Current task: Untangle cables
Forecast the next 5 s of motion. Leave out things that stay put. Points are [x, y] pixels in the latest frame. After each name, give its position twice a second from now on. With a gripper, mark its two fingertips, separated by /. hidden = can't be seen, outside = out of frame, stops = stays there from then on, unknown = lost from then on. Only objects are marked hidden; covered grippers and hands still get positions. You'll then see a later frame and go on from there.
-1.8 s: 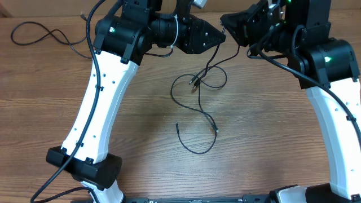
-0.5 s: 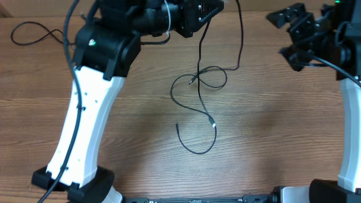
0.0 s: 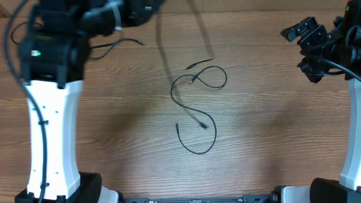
thick black USB cable: [183, 52] [120, 64] [120, 70] [108, 72] [66, 83] [29, 93] [7, 99] [29, 99] [51, 99] [65, 99] [65, 99]
robot's left gripper: outside [109, 13]/[109, 13] [99, 22]/[99, 21] [89, 28]/[89, 28] [27, 44]/[27, 44] outside outside [46, 61]/[46, 61] [77, 65]/[78, 65] [82, 78]/[90, 76] [84, 78]/[103, 71]
robot's right gripper: [283, 35]/[299, 63] [285, 39]/[303, 67] [284, 42]/[304, 67] [284, 42]/[304, 67] [284, 42]/[304, 67] [284, 43]/[305, 67] [284, 41]/[305, 65] [284, 42]/[305, 66] [283, 48]/[304, 71] stops

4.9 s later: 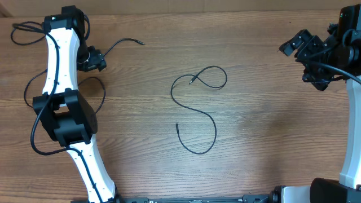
thick black USB cable: [65, 99] [65, 99] [65, 99] [66, 98] [67, 96] [68, 95] [68, 95] [68, 95] [69, 92] [68, 86] [65, 84]
robot's left gripper: [77, 78]/[100, 70] [98, 86]/[110, 82] [94, 85]/[103, 81] [104, 80]/[104, 80] [104, 87]/[110, 85] [69, 69]/[96, 61] [26, 104]/[52, 95] [31, 120]/[46, 112] [40, 116]/[40, 115] [37, 112]/[37, 112] [3, 92]/[30, 79]

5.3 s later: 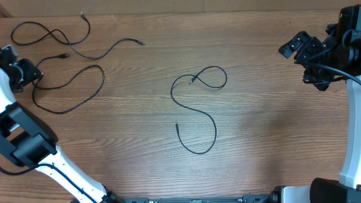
thick black USB cable: [65, 86] [67, 85] [67, 85] [67, 87] [65, 91] [63, 96] stops
thin black cable: [199, 106] [199, 106] [199, 106] [199, 106] [199, 106] [199, 106] [199, 106] [199, 106] [199, 106] [201, 103] [199, 97]
robot's left gripper: [29, 78]/[40, 72] [77, 60]/[77, 60] [75, 61]/[76, 61] [81, 70]/[81, 70] [83, 81]/[83, 81] [76, 79]/[77, 79] [118, 65]/[134, 55] [168, 66]/[192, 70] [172, 79]/[187, 82] [182, 84]/[182, 84] [190, 61]/[190, 61]
robot's right gripper: [281, 51]/[305, 74] [281, 52]/[304, 74] [281, 51]/[305, 73] [281, 51]/[305, 73] [281, 53]/[304, 75] [280, 53]/[304, 75] [251, 59]/[277, 76] [250, 61]/[276, 77] [280, 59]/[306, 78] [289, 59]/[315, 80] [289, 60]/[315, 80]

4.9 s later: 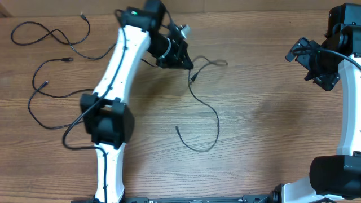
thin black cable: [202, 99] [183, 86] [165, 85] [129, 92] [94, 100] [63, 107] [32, 114] [16, 125] [13, 136] [24, 145] [32, 149]
robot's left gripper: [193, 68]/[193, 68] [175, 44]/[175, 44] [144, 50]/[144, 50] [97, 66]/[97, 66] [38, 70]/[38, 70] outside outside outside outside [4, 137]/[4, 137] [40, 145]/[40, 144]

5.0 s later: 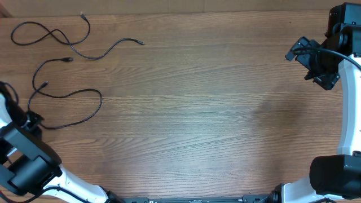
robot's left gripper: [40, 145]/[40, 144] [57, 144]/[62, 138] [75, 130]/[85, 120] [57, 127]/[74, 113] [53, 133]/[66, 115] [57, 130]/[66, 117] [59, 124]/[62, 119] [55, 127]/[64, 113] [32, 117]/[49, 96] [40, 131]/[58, 103] [39, 144]/[55, 115]

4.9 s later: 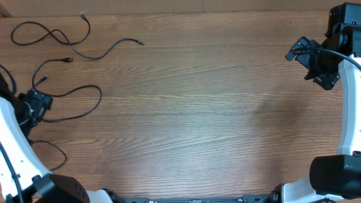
thin black cable: [34, 149] [34, 149] [35, 150] [38, 150] [43, 151] [47, 152] stops
robot's left gripper: [34, 141]/[50, 111] [54, 149]/[63, 131] [59, 152]/[64, 144] [69, 153]/[69, 153] [84, 157]/[84, 156] [98, 158]/[98, 157] [101, 158]/[105, 151] [87, 146]/[101, 126] [83, 129]/[97, 109] [110, 133]/[136, 122] [114, 147]/[142, 138]

